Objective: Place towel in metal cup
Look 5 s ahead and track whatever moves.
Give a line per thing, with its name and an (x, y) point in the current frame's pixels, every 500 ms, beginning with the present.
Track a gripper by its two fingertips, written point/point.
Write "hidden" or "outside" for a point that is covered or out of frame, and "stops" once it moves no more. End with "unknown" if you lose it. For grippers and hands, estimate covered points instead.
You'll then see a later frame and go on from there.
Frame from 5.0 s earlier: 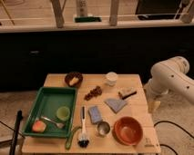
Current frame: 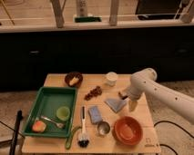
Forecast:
grey-blue folded towel: (116, 105) (116, 105) (116, 105) (116, 105) (116, 105) (115, 105) (115, 105) (116, 103) (116, 102) (117, 101) (118, 99)
robot's right gripper: (130, 112)/(123, 94) (128, 113)/(121, 95) (127, 113)/(120, 96) (127, 114)/(119, 97) (125, 114)/(115, 98) (123, 115)/(112, 100) (119, 111)/(114, 104) (117, 107)/(117, 107) (117, 102)/(116, 101) (118, 99)/(117, 98) (118, 103)/(117, 102)

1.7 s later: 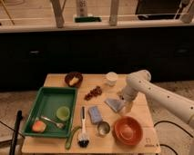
grey-blue folded towel: (116, 105) (116, 105) (115, 105) (115, 104) (116, 103) (117, 102) (117, 100) (118, 102) (118, 107) (117, 112) (116, 116)
robot's right gripper: (126, 113)/(116, 97) (124, 114)/(113, 98) (122, 114)/(112, 101) (118, 109)/(115, 105) (117, 107)/(117, 106) (117, 100)/(116, 99) (118, 102)/(117, 101) (119, 106)/(118, 105) (118, 110)/(117, 109) (119, 117)/(117, 116) (118, 122)/(117, 121)

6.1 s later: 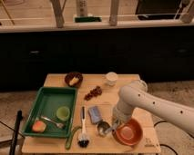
grey-blue folded towel: (114, 125) (113, 127) (111, 127) (108, 128) (105, 128) (102, 128) (102, 128) (102, 128) (100, 128) stops
robot's right gripper: (115, 129)/(114, 128) (114, 130)/(112, 129) (113, 130)/(112, 130) (110, 129)/(109, 128) (106, 129)/(105, 128) (103, 129)/(102, 128) (107, 130)/(97, 126) (114, 132)/(92, 122) (114, 132)/(92, 122) stops

